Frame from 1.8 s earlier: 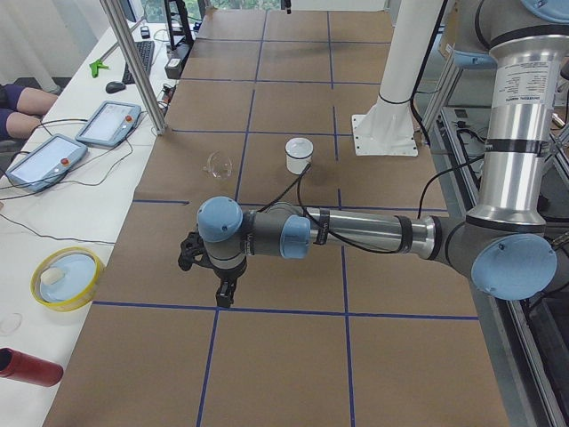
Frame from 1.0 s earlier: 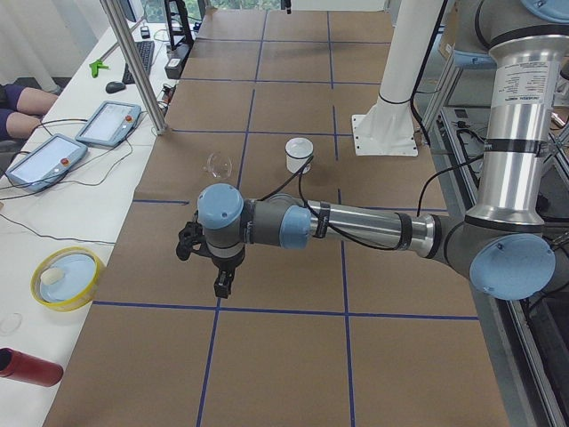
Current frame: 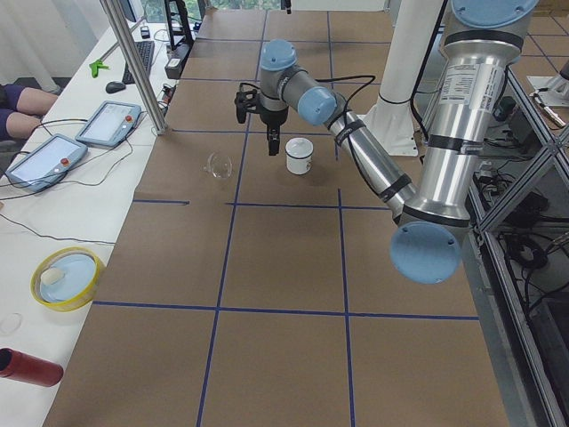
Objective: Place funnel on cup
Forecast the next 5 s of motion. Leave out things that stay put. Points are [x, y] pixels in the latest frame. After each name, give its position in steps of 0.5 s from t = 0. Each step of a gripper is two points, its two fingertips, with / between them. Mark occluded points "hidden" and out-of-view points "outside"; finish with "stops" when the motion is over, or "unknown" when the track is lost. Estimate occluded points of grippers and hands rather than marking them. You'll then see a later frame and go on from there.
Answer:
white round lid: [299, 147] [299, 147] [299, 147] [299, 147] [299, 147] [299, 147] [299, 147] [298, 147] [293, 149] [288, 151] [284, 155]
robot's left gripper: [272, 156]/[271, 132] [291, 132]/[288, 112] [296, 129]/[294, 113] [301, 137]/[299, 123] [302, 144]/[300, 130] [302, 146]/[300, 134] [301, 147]/[300, 136] [301, 147]/[300, 138] [300, 141]/[299, 135] [288, 135]/[288, 129] [286, 154]/[286, 148]

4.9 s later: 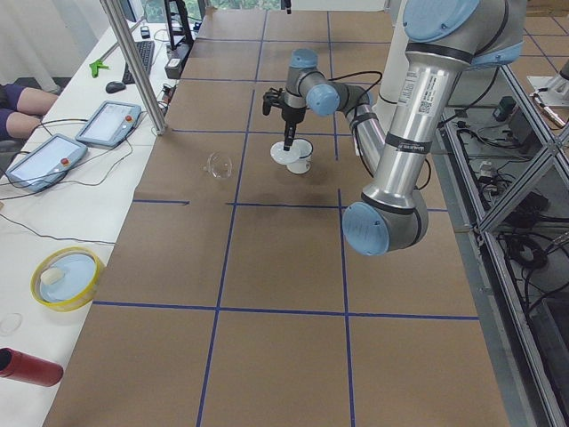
white round lid: [284, 152] [280, 169] [276, 183] [276, 189] stops
clear glass funnel: [219, 165] [219, 165] [219, 165] [219, 165] [219, 165] [219, 165] [219, 165] [219, 165] [219, 165] [218, 158] [218, 148]
robot's left gripper: [286, 150]/[287, 144] [279, 171]/[279, 164] [277, 182]/[278, 176] [276, 186]/[277, 180] [277, 188]/[278, 174] [272, 166]/[271, 149] [251, 148]/[243, 130] [232, 162]/[219, 144] [225, 165]/[213, 148] [218, 161]/[211, 152] [210, 143]/[210, 142]

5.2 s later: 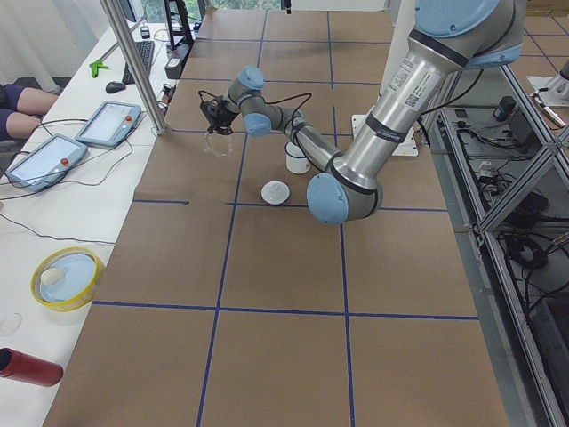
clear glass funnel: [218, 143] [252, 135] [286, 127] [300, 128] [302, 135] [299, 143] stops
robot's left gripper: [212, 133]/[211, 132] [236, 111]/[235, 110] [279, 117]/[279, 116] [302, 124]/[301, 123] [296, 123]/[296, 122] [296, 129]/[294, 125] [298, 129]/[293, 116] [280, 119]/[277, 103] [240, 134]/[243, 115] [205, 197]/[217, 175] [213, 274]/[226, 246]

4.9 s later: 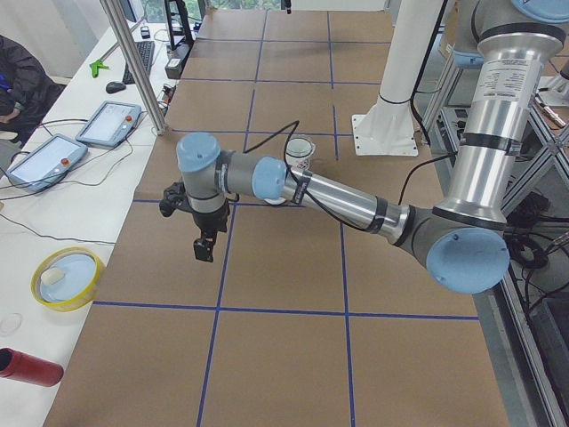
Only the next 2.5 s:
robot's left gripper: [210, 263]/[224, 235] [225, 305]/[235, 273] [236, 316]/[244, 284] stops

